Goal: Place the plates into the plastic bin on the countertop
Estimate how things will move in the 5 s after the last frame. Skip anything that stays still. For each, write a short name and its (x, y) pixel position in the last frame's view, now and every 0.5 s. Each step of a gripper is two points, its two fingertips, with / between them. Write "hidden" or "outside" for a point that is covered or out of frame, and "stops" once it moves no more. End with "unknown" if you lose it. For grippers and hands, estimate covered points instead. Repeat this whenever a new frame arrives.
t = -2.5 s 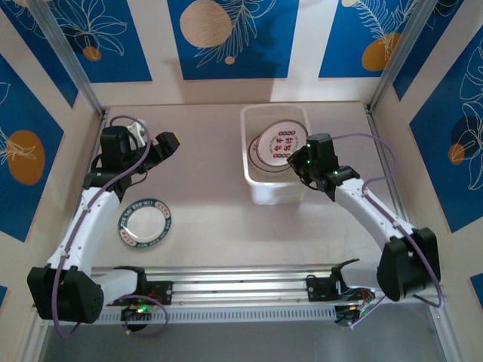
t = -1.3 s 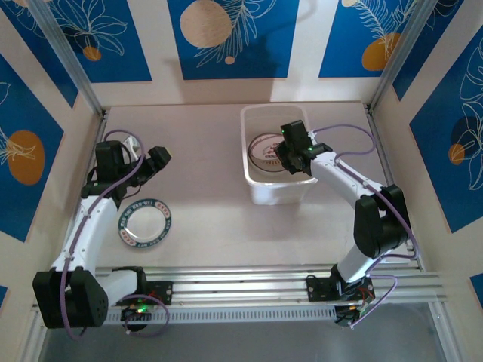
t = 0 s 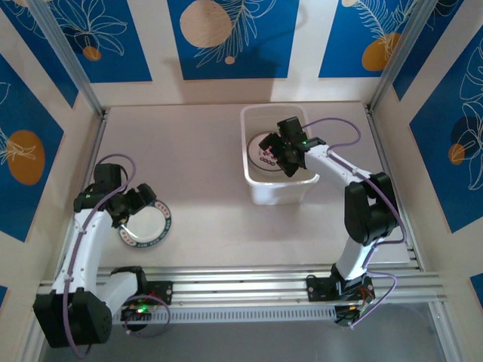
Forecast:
green-rimmed plate: (145, 222) (145, 222) (152, 218) (161, 211) (170, 204) (173, 202) (172, 202) (173, 196) (174, 178) (180, 147) (196, 129)
robot's left gripper: (126, 215)/(149, 198) (124, 227)/(146, 210) (142, 220)/(154, 211) (161, 209)/(171, 202) (166, 195)/(178, 188) (144, 210)/(156, 200) (149, 217)/(157, 210) (156, 207)/(158, 205) (154, 191)/(155, 191) (152, 156)/(153, 156) (173, 139)/(174, 138)
robot's right gripper: (266, 147)/(283, 166) (268, 142)/(288, 159) (275, 148)/(294, 164) (275, 147)/(294, 164) (273, 147)/(292, 164) (271, 147)/(289, 163) (271, 149)/(290, 164) (269, 150)/(288, 165) (267, 152)/(284, 165) (250, 152)/(264, 160) (233, 149)/(243, 152)

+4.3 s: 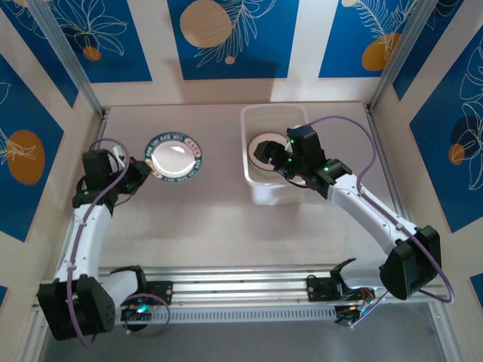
green-rimmed plate: (173, 157) (192, 129) (203, 128) (204, 128) (230, 132) (274, 128) (277, 144) (274, 147) (271, 150) stops
robot's left gripper: (152, 168)/(152, 168) (170, 140)/(170, 140) (178, 139)/(178, 138) (180, 140)/(180, 140) (176, 143)/(185, 135) (169, 152)/(181, 144) (165, 160)/(178, 151) (165, 172)/(177, 162) (165, 173)/(178, 164) (157, 177)/(173, 169) (132, 181)/(156, 176)
robot's right gripper: (257, 152)/(272, 161) (237, 151)/(247, 155) (228, 146)/(236, 149) (226, 143)/(227, 143) (250, 143)/(251, 144) (288, 145)/(289, 146) (287, 155)/(288, 155) (281, 153)/(284, 157) (272, 148)/(286, 168) (277, 139)/(300, 154) (322, 161)/(347, 172)

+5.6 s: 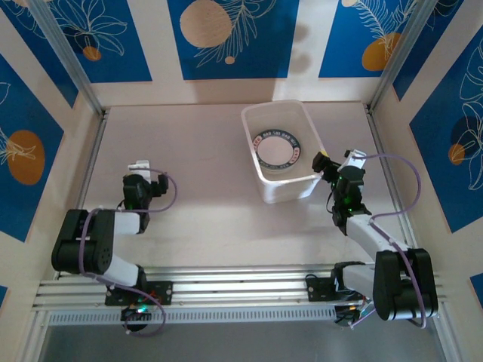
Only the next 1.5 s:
white plastic bin: (284, 150) (280, 151) (276, 153) (273, 154)
robot's right gripper: (324, 154)/(349, 163) (362, 153)/(384, 169) (323, 170)/(346, 179) (313, 164)/(338, 167)

